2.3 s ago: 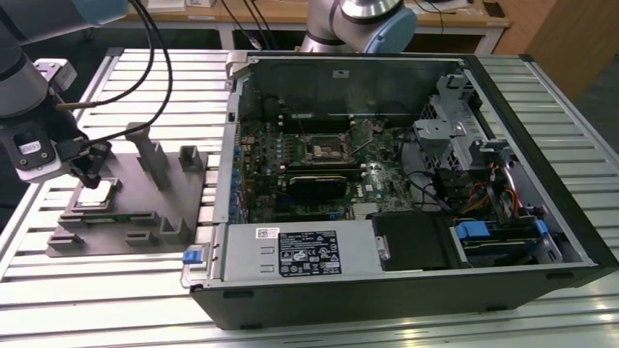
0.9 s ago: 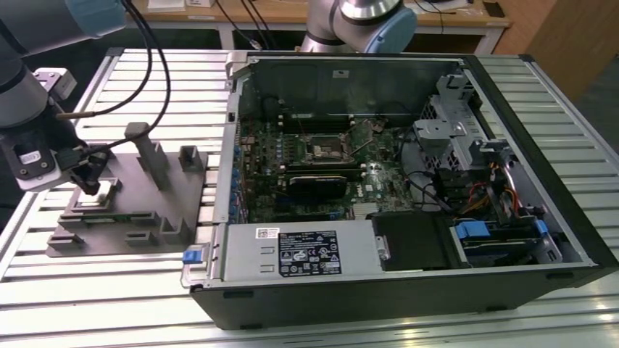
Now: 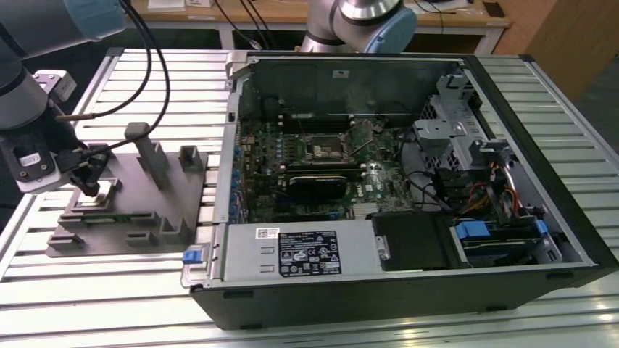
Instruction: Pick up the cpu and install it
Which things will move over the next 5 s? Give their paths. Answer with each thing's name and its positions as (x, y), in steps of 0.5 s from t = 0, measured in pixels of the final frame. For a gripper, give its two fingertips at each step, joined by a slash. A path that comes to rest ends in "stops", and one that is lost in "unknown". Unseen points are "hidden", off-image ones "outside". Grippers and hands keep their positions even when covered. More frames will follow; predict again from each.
gripper: (100, 196)/(100, 196) (100, 196)/(100, 196) (105, 196)/(95, 196) (110, 196)/(90, 196) (116, 195)/(82, 195) (119, 194)/(76, 194) (119, 195)/(77, 194) (120, 195)/(78, 196) (122, 197)/(79, 198) stops

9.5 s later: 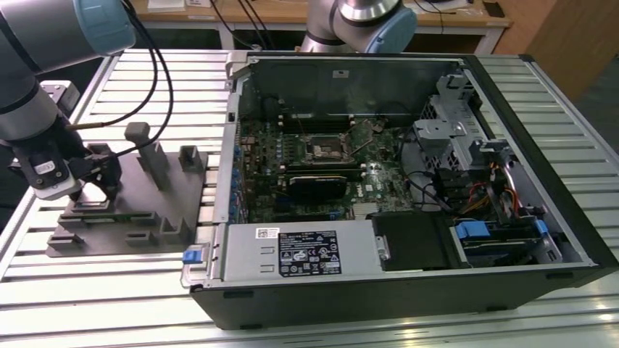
silver square CPU: (95, 192) (95, 192) (95, 192) (94, 192) (92, 190) (90, 188) (88, 185) (87, 184) stops
gripper: (118, 200)/(85, 200) (115, 200)/(88, 201) (115, 200)/(89, 201) (115, 200)/(88, 200) (113, 198)/(86, 198) (111, 195)/(84, 196) (110, 193)/(82, 194) stops

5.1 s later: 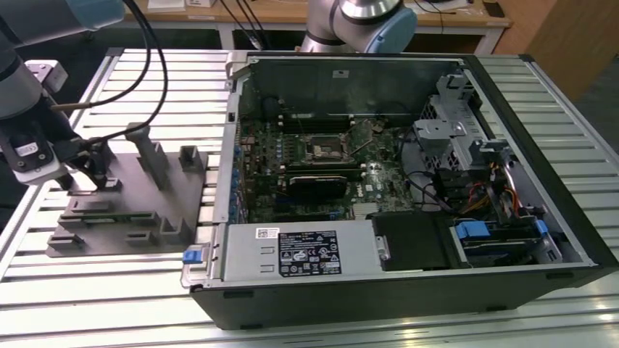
silver square CPU: (83, 181) (82, 180) (82, 179) (81, 178) (79, 177) (78, 176) (77, 174) (75, 173) (74, 172) stops
gripper: (107, 190)/(79, 190) (106, 189)/(78, 189) (106, 188)/(77, 189) (105, 187)/(77, 188) (104, 186)/(76, 187) (103, 185)/(75, 186) (103, 184)/(74, 185) (102, 183)/(73, 184) (100, 182)/(71, 182) stops

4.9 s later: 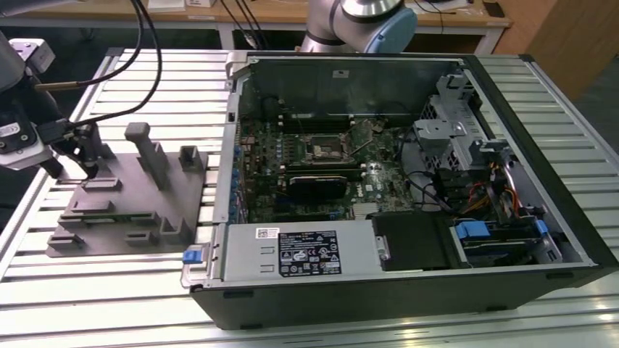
silver square CPU: (72, 169) (70, 167) (69, 166) (68, 164) (66, 161) (64, 160) (63, 158) (61, 156) (60, 154) stops
gripper: (98, 179)/(69, 179) (97, 177)/(67, 178) (96, 176)/(66, 176) (94, 174)/(64, 174) (93, 172)/(62, 172) (91, 170)/(60, 170) (90, 168)/(59, 169) (88, 166)/(57, 167) (87, 165)/(56, 166) stops

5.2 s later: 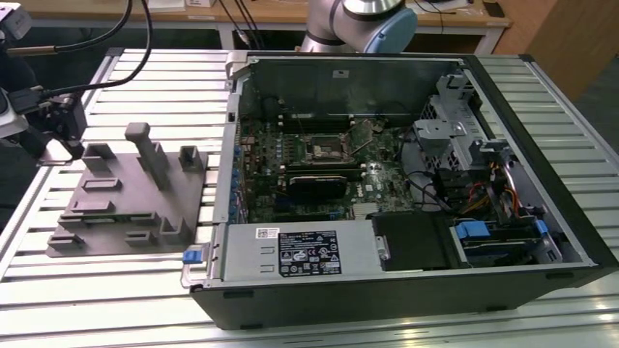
silver square CPU: (56, 151) (55, 149) (54, 147) (52, 145) (49, 142) (46, 139) (43, 135) (39, 130) (35, 126) (31, 121) (28, 117)
gripper: (84, 161)/(52, 162) (82, 159)/(50, 160) (81, 158)/(49, 158) (80, 156)/(47, 156) (78, 154)/(45, 154) (76, 151)/(42, 151) (73, 147)/(39, 147) (70, 143)/(35, 143) (66, 139)/(32, 140) (63, 135)/(28, 135) (60, 131)/(24, 131)

